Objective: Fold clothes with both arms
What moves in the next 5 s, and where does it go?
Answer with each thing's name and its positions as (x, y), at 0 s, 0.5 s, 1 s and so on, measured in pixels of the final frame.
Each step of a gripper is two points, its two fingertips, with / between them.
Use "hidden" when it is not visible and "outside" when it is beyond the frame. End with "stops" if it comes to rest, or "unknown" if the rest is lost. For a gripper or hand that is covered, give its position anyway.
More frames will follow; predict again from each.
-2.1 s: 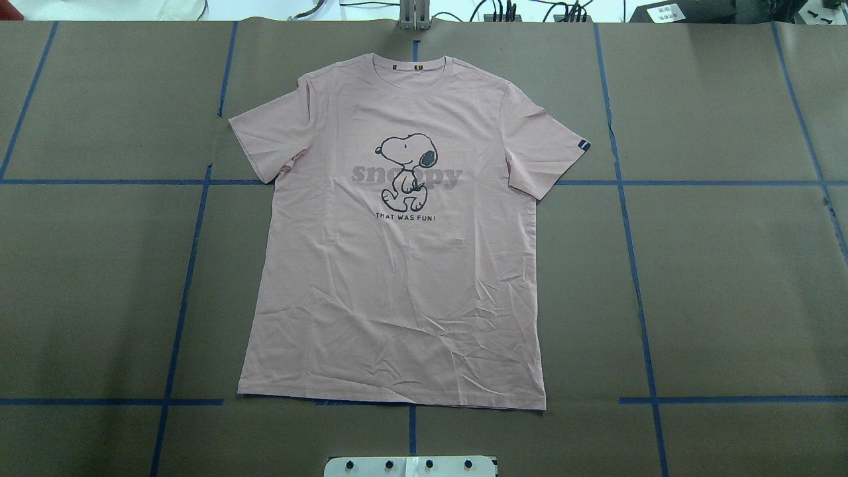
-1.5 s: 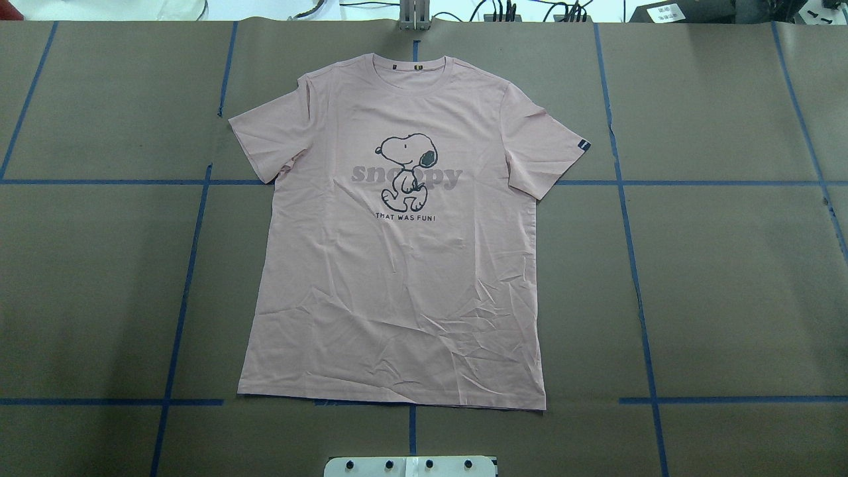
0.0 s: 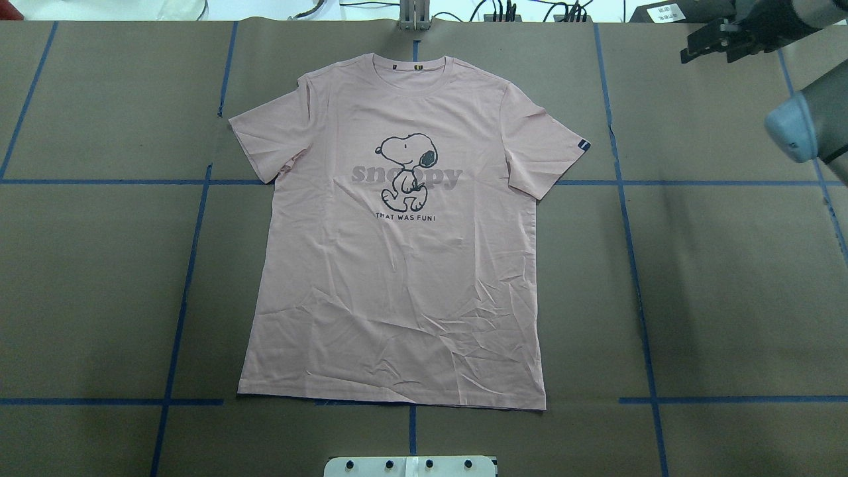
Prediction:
robot's left gripper: outside outside outside outside outside outside outside outside outside outside outside/(40, 84)
robot's right gripper: (678, 60)/(723, 59) (591, 100)/(626, 100) (567, 128)/(597, 127) (567, 138)/(594, 137) (569, 141)/(594, 140) (572, 140)/(587, 140) (566, 130)/(567, 130) (508, 113)/(509, 114) (481, 117)/(483, 118) (459, 114)/(475, 116) (461, 91)/(506, 90)

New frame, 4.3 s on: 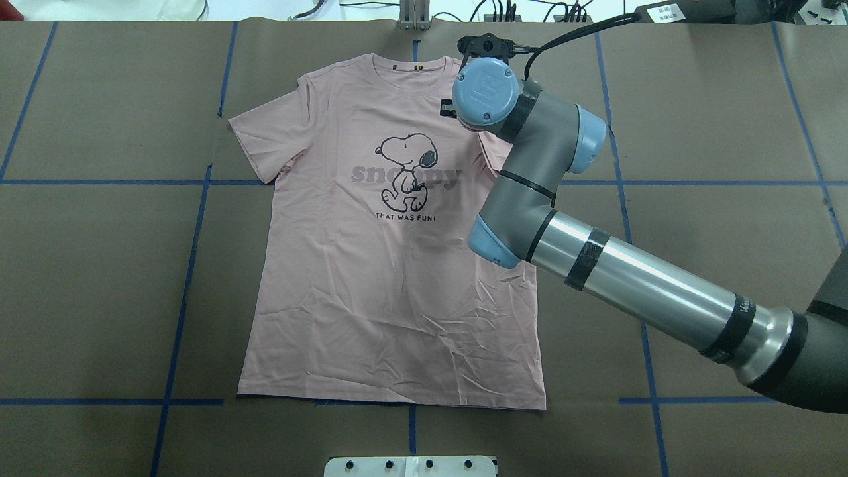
robot's left gripper: outside outside (68, 78)/(109, 89) (167, 102)/(200, 103) (212, 117)/(241, 118) (222, 123)/(248, 124) (235, 124)/(247, 125) (251, 117)/(252, 117) (283, 110)/(284, 110) (320, 119)/(321, 119) (324, 125)/(355, 122)
robot's right gripper: (473, 117)/(476, 117) (449, 105)/(479, 106) (514, 76)/(562, 71) (599, 78)/(646, 66) (605, 79)/(651, 67) (606, 79)/(653, 68) (606, 79)/(653, 68) (607, 80)/(653, 68) (607, 81)/(653, 70) (605, 83)/(652, 72) (582, 93)/(629, 86)

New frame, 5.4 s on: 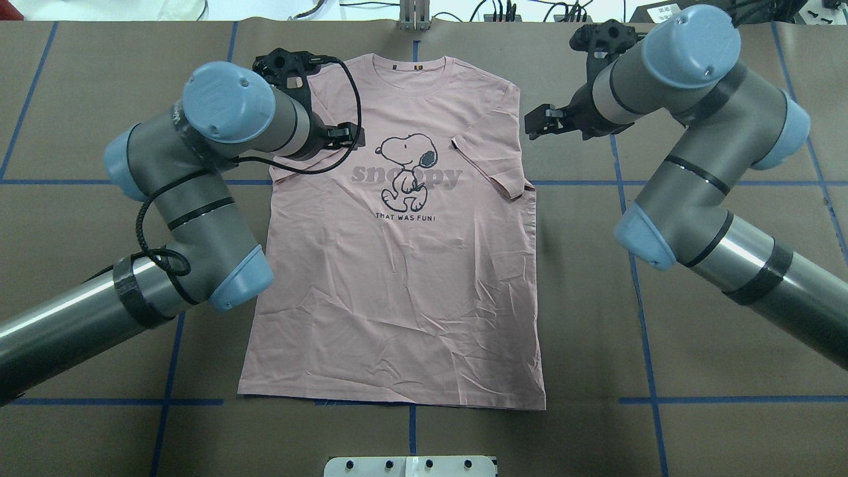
robot's left gripper: (305, 151)/(354, 147) (290, 232)/(340, 230) (253, 319)/(303, 316) (235, 365)/(275, 362) (234, 375)/(268, 373) (240, 377)/(264, 376) (242, 381)/(264, 380) (253, 384)/(255, 384) stops
robot's right gripper: (531, 138)/(579, 139) (502, 265)/(555, 272) (481, 344)/(534, 352) (478, 352)/(532, 360) (478, 352)/(532, 360) (478, 352)/(532, 360) (479, 352)/(533, 360) (479, 352)/(533, 360) (486, 367)/(529, 375) (520, 383)/(550, 388) (527, 390)/(556, 395)

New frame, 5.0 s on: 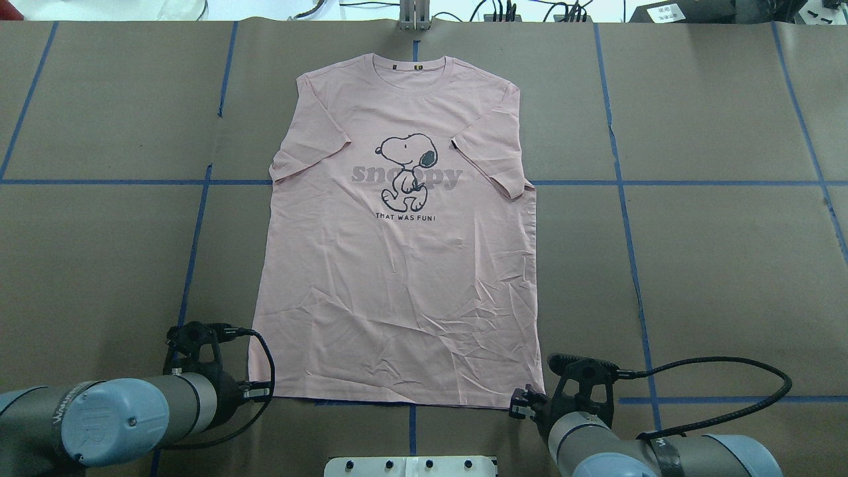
pink Snoopy T-shirt: (399, 236) (399, 236) (399, 236) (400, 236) (394, 289) (394, 281) (391, 259) (387, 236) (385, 227) stops
robot's left gripper: (256, 385)/(257, 385) (256, 386)/(257, 386) (256, 385)/(257, 385) (258, 386)/(259, 386) (220, 424)/(221, 424) (209, 399)/(210, 400) (232, 253)/(234, 253) (238, 173)/(239, 174) (246, 157)/(247, 157) stops
robot's right gripper: (527, 390)/(556, 395) (530, 394)/(554, 399) (537, 397)/(540, 398) (538, 393)/(539, 393) (582, 398)/(583, 398) (601, 388)/(602, 388) (551, 238)/(551, 238) (518, 161)/(519, 162) (500, 149)/(500, 149) (505, 144)/(506, 145) (510, 139)/(511, 139)

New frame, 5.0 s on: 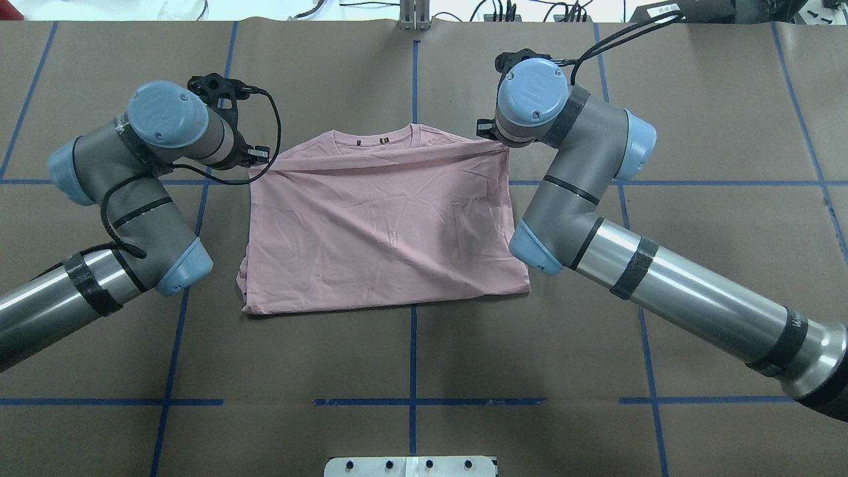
pink Snoopy T-shirt: (383, 221) (383, 221) (383, 221) (383, 221) (383, 221) (383, 221) (383, 221) (379, 222) (370, 225) (349, 212) (314, 182)
robot's left gripper: (248, 162)/(249, 162) (248, 162)/(249, 162) (242, 160)/(256, 161) (205, 169)/(253, 175) (215, 252)/(261, 251) (240, 296)/(268, 295) (242, 302)/(267, 301) (252, 302)/(254, 302) (225, 287)/(226, 287) (196, 191)/(196, 191) (184, 106)/(184, 106)
robot's right gripper: (510, 139)/(511, 139) (512, 140)/(513, 140) (506, 141)/(518, 142) (496, 133)/(541, 131) (511, 137)/(559, 133) (513, 137)/(561, 133) (515, 138)/(563, 134) (516, 139)/(564, 135) (517, 140)/(565, 136) stops

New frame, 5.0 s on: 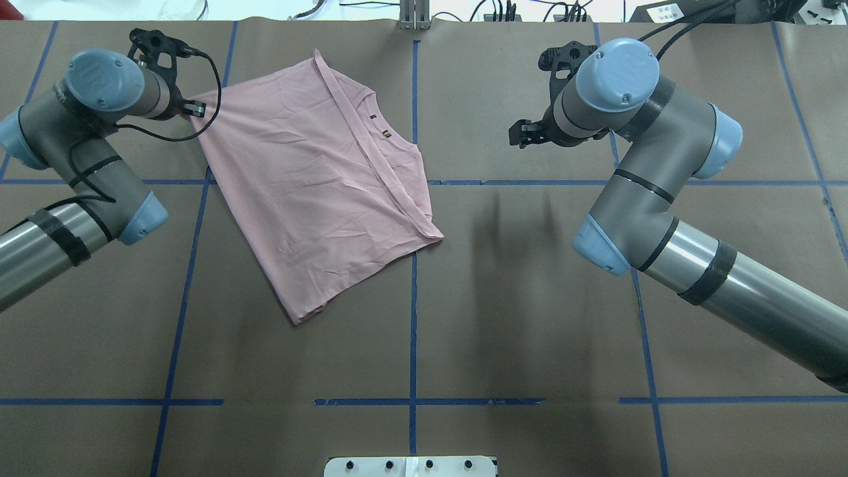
pink Snoopy T-shirt: (315, 183) (296, 174) (294, 174) (294, 174) (294, 174) (294, 174) (295, 174) (297, 174) (324, 190) (358, 211) (380, 224)
robot's left gripper: (185, 109)/(186, 109) (169, 92)/(171, 93) (152, 84)/(189, 98) (153, 81)/(197, 96) stops
robot's right gripper: (522, 144)/(570, 141) (511, 141)/(558, 142) (423, 131)/(457, 141) (387, 149)/(414, 156) (385, 164)/(409, 169) (389, 172)/(408, 175) (391, 176)/(406, 178) (398, 177)/(402, 178) (400, 175)/(401, 175) (442, 217)/(443, 217) (486, 282)/(487, 282)

